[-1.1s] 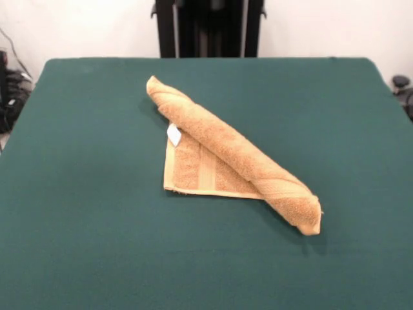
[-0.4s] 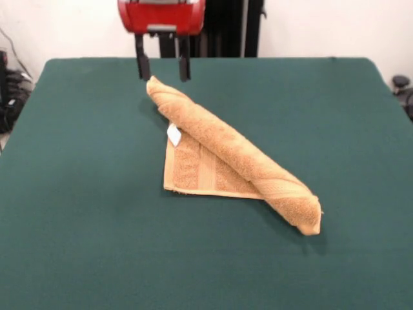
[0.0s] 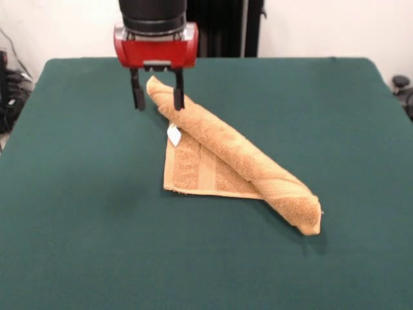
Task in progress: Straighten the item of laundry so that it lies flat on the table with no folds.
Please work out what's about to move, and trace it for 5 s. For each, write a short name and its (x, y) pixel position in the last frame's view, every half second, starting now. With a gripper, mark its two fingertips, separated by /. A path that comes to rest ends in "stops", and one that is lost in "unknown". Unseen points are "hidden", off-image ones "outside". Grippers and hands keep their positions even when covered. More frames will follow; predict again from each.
orange towel: (227, 158) (227, 158) (227, 158) (227, 158) (228, 158) (231, 156) (238, 153) (242, 150) (246, 147) (249, 146) (254, 143)
gripper: (177, 109)/(149, 109) (174, 131)/(145, 131) (200, 139)/(172, 138) (234, 142)/(206, 142) (217, 165)/(192, 166) (232, 166)/(208, 168) (250, 163)/(226, 167) (263, 164)/(239, 168) (280, 164)/(255, 169) (297, 156)/(274, 162) (311, 149)/(287, 156)

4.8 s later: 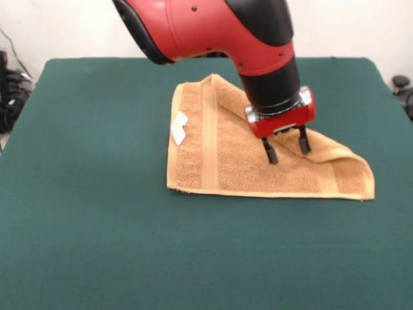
orange towel: (252, 144) (259, 142) (263, 141) stops
gripper: (306, 153)/(282, 160) (319, 140)/(295, 148) (333, 125)/(309, 133) (334, 121)/(311, 129) (331, 120)/(308, 128) (309, 110)/(287, 118) (279, 105)/(257, 112) (274, 105)/(252, 112) (277, 105)/(257, 112) (288, 107)/(268, 115) (290, 107)/(270, 115)

